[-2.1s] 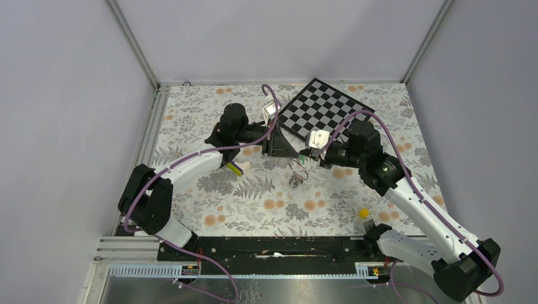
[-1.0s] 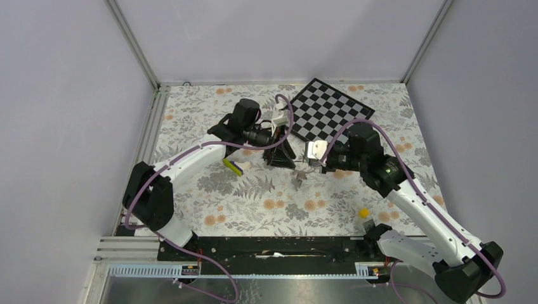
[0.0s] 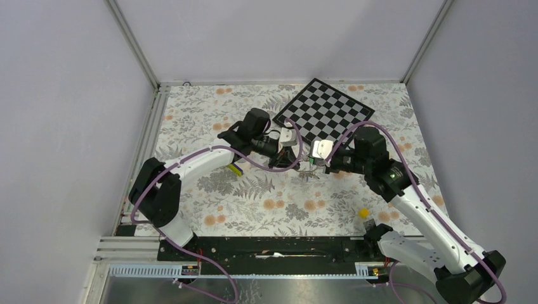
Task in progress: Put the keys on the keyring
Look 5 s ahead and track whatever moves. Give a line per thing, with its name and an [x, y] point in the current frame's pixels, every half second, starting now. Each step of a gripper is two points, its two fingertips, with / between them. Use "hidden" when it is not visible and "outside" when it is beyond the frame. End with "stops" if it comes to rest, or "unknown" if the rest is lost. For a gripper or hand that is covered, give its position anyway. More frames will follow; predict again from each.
keyring with tagged keys: [306, 169] [302, 167] [297, 165] [294, 165] [295, 169] [296, 172] [295, 173] [295, 171] [294, 170] [290, 170] [287, 166]
robot's left gripper: [300, 167]/[300, 167] [290, 151]/[290, 152] [284, 156]/[284, 157] [290, 161]/[289, 162] [291, 168]/[291, 169] [288, 163]/[288, 164] [287, 168]/[287, 168] [288, 168]/[288, 168] [289, 156]/[287, 170] [276, 131]/[283, 150] [267, 126]/[277, 144]
robot's right gripper: [309, 155]/[309, 155] [315, 158]/[316, 157] [314, 166]/[317, 155] [309, 167]/[314, 154] [306, 170]/[310, 158] [309, 176]/[311, 164] [305, 174]/[307, 162] [303, 173]/[303, 169] [309, 159]/[309, 159] [321, 152]/[321, 152] [316, 144]/[316, 144]

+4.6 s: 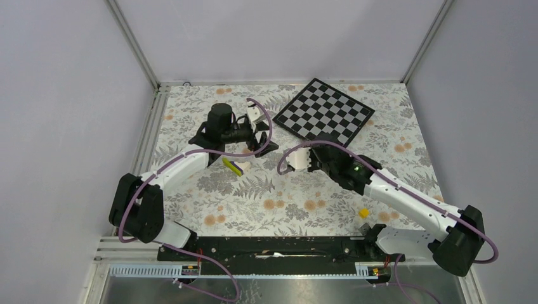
keyring with tagged keys: [290, 170] [287, 165] [280, 160] [272, 166] [272, 189] [273, 196] [269, 210] [273, 204] [273, 181] [274, 172] [274, 168]
robot's left gripper: [271, 128]/[279, 146] [262, 124]/[273, 140] [236, 110]/[254, 123] [233, 110]/[251, 122] [233, 110]/[251, 122] [233, 113]/[251, 125] [233, 113]/[251, 126] [235, 115]/[252, 127] [236, 115]/[253, 129] [236, 119]/[252, 133] [234, 120]/[251, 134]
robot's right gripper: [323, 144]/[323, 144] [306, 143]/[306, 143] [290, 155]/[290, 155] [280, 151]/[280, 151] [289, 187]/[289, 187] [286, 186]/[286, 186] [281, 208]/[281, 208] [285, 189]/[285, 189] [282, 172]/[282, 172] [281, 160]/[281, 159] [284, 155]/[289, 148]

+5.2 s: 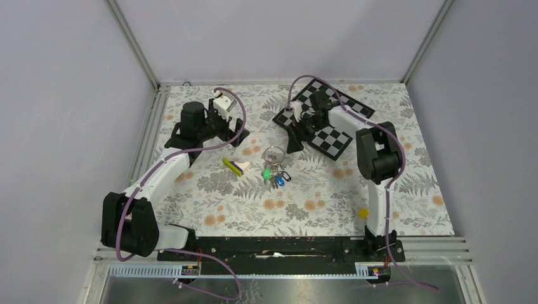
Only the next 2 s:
robot's left gripper: [231, 118]/[249, 132] [219, 113]/[240, 123] [204, 103]/[228, 112] [203, 104]/[228, 113] [205, 110]/[229, 118]
robot's right gripper: [288, 152]/[295, 142] [309, 136]/[324, 120] [330, 142]/[352, 130] [337, 141]/[362, 131] [338, 140]/[363, 132]

